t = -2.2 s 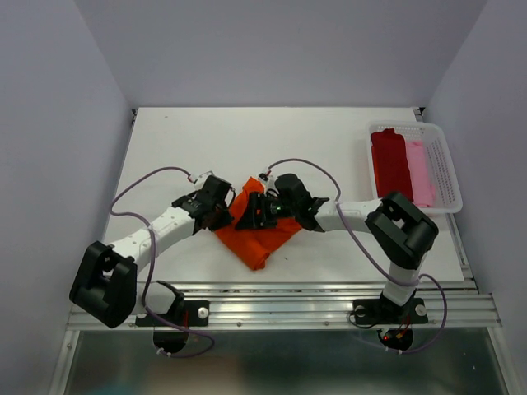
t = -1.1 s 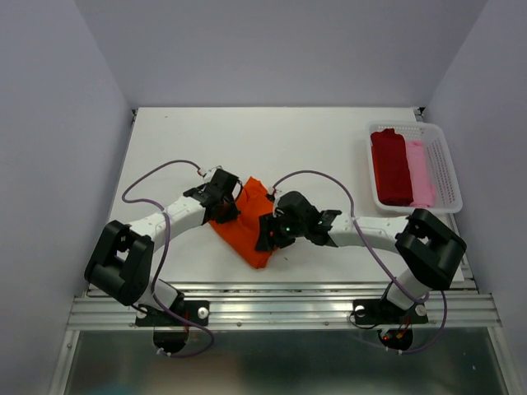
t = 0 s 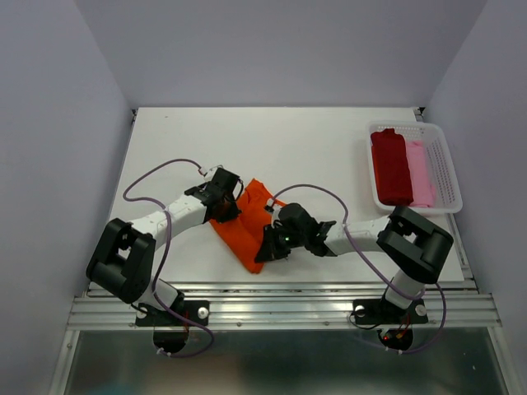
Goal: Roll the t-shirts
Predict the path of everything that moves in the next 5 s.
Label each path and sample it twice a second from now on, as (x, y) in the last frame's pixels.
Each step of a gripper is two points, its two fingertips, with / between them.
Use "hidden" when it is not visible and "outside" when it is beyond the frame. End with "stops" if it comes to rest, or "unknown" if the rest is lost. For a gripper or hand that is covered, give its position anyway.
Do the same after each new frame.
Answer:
robot's left gripper: (235, 216)/(235, 216) (234, 214)/(234, 214) (229, 205)/(229, 205) (227, 224)/(227, 224) (227, 217)/(227, 217) (194, 180)/(194, 180) (180, 185)/(180, 185) (177, 188)/(177, 188) (171, 188)/(171, 188) stops
robot's right gripper: (254, 262)/(255, 262) (260, 265)/(265, 264) (269, 248)/(269, 248) (264, 258)/(264, 258) (267, 255)/(267, 255) (254, 238)/(254, 237) (245, 248)/(245, 248) (236, 246)/(243, 240) (228, 252)/(237, 242) (236, 248)/(237, 247) (238, 243)/(238, 243)

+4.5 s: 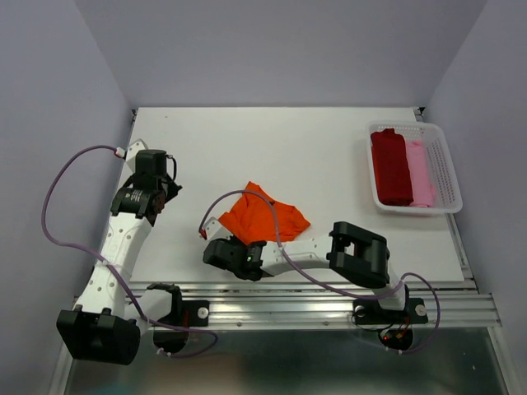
orange t-shirt: (257, 227) (256, 227) (252, 229) (247, 234) stops
robot's left gripper: (170, 188)/(170, 188) (170, 190)/(170, 190) (171, 191)/(171, 191) (178, 199)/(178, 199) (197, 211)/(197, 211) (214, 225)/(214, 225) (217, 229)/(217, 229) (222, 228)/(222, 228) (224, 225)/(224, 225) stops
robot's right gripper: (236, 248)/(237, 247) (238, 243)/(238, 243) (228, 248)/(228, 248) (229, 246)/(229, 246) (230, 246)/(230, 246) (233, 244)/(233, 244) (235, 243)/(235, 243) (237, 241)/(237, 241) (240, 239)/(241, 239) (242, 227)/(250, 225) (245, 246)/(245, 246)

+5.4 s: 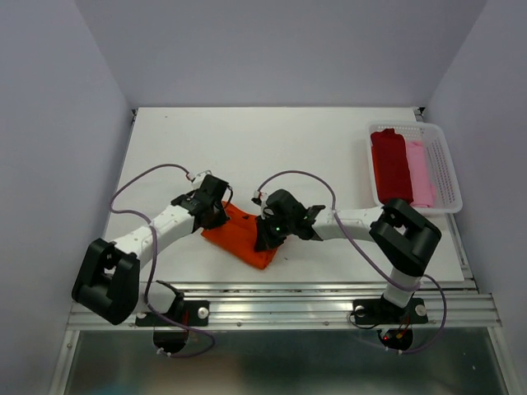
orange t-shirt: (245, 235) (245, 235) (247, 233) (246, 234) (246, 234) (246, 233) (246, 232) (245, 232) (242, 239) (241, 246) (242, 247)
robot's left gripper: (221, 221)/(221, 221) (219, 225)/(219, 225) (223, 224)/(223, 224) (222, 222)/(222, 222) (216, 195)/(216, 195) (172, 189)/(172, 189) (171, 190)/(171, 190) (172, 193)/(172, 193) (174, 197)/(174, 197) (185, 205)/(185, 205) (209, 223)/(209, 223)
robot's right gripper: (256, 249)/(256, 249) (255, 249)/(255, 249) (259, 244)/(259, 244) (268, 251)/(268, 251) (262, 233)/(262, 233) (232, 253)/(242, 242) (233, 252)/(242, 239) (240, 245)/(240, 245) (238, 249)/(238, 249) (239, 253)/(239, 253) (243, 248)/(243, 248)

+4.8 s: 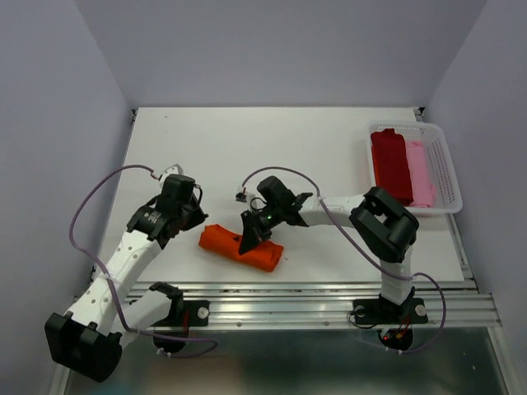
orange t-shirt: (241, 248) (243, 245) (244, 245) (245, 245) (245, 244) (246, 243) (246, 242) (247, 241) (247, 241) (251, 242) (252, 242)
robot's left gripper: (202, 215)/(202, 215) (217, 231)/(217, 231) (223, 231)/(223, 231) (229, 233)/(229, 233) (228, 233)/(228, 233) (232, 232)/(232, 232) (233, 230)/(233, 230) (232, 229)/(232, 229) (229, 222)/(229, 222) (229, 220)/(229, 220) (235, 204)/(235, 204)
robot's right gripper: (240, 253)/(240, 253) (244, 248)/(244, 248) (245, 246)/(245, 246) (246, 242)/(246, 242) (247, 242)/(247, 242) (245, 235)/(254, 235) (262, 227)/(262, 227) (266, 242)/(266, 242) (270, 241)/(270, 241) (278, 243)/(278, 243) (276, 233)/(276, 233)

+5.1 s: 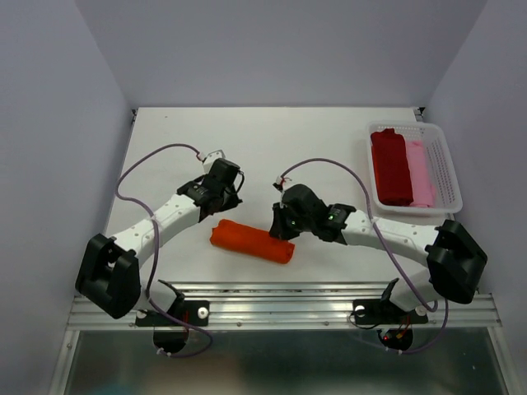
white plastic basket: (414, 168) (414, 168) (414, 168) (414, 168) (414, 168) (414, 168) (409, 167) (387, 165) (343, 169) (344, 175) (344, 175)
dark red rolled t-shirt: (392, 167) (392, 167) (392, 167) (392, 167) (392, 167) (392, 167) (387, 167) (368, 168) (329, 178) (332, 184) (333, 185)
pink rolled t-shirt: (420, 174) (420, 174) (420, 174) (420, 174) (420, 174) (420, 174) (415, 173) (394, 170) (351, 168) (352, 173) (352, 174)
robot's left gripper: (234, 201)/(234, 201) (225, 217)/(225, 217) (229, 230)/(229, 230) (225, 216)/(225, 216) (214, 189)/(214, 189) (220, 187)/(220, 187) (221, 190)/(221, 190) stops
robot's right gripper: (268, 235)/(268, 235) (266, 240)/(266, 240) (275, 239)/(275, 239) (283, 244)/(283, 244) (319, 177)/(330, 177) (370, 150)/(387, 156) (364, 156)/(368, 157) (340, 157)/(343, 157) (305, 183)/(307, 181) (312, 177)/(331, 170) (389, 176)/(407, 192)

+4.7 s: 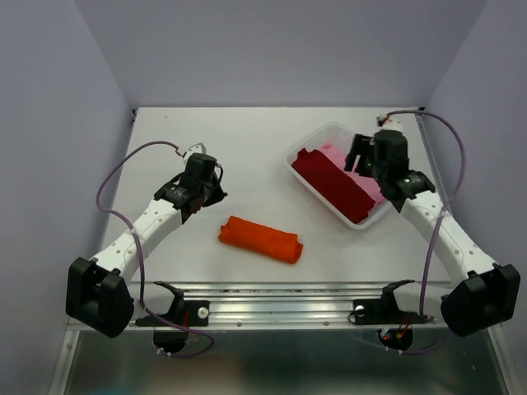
orange t-shirt: (260, 239) (260, 239) (260, 239) (260, 239) (260, 239) (260, 239) (260, 239) (259, 239) (259, 239) (268, 241) (272, 242)
white plastic basket: (344, 175) (344, 175) (339, 176) (330, 176) stops
dark red rolled t-shirt: (333, 185) (333, 185) (329, 187) (323, 189) stops
pink rolled t-shirt: (352, 174) (352, 174) (345, 172) (335, 170) stops
robot's left gripper: (221, 193)/(221, 193) (222, 192)/(222, 192) (225, 190)/(225, 190) (226, 192)/(226, 192) (223, 194)/(223, 194) (202, 202)/(202, 202) (199, 199)/(201, 198) (201, 201)/(202, 200) (205, 210)/(208, 209) (219, 226)/(237, 218) (227, 244)/(245, 235)
robot's right gripper: (348, 158)/(369, 161) (387, 189)/(401, 206) (381, 198)/(386, 202) (372, 190)/(375, 192) (370, 161)/(389, 172) (288, 219)/(309, 220) (289, 248)/(310, 255) (286, 246)/(296, 251) (290, 246)/(290, 246) (302, 246)/(303, 246) (304, 247)/(304, 247)

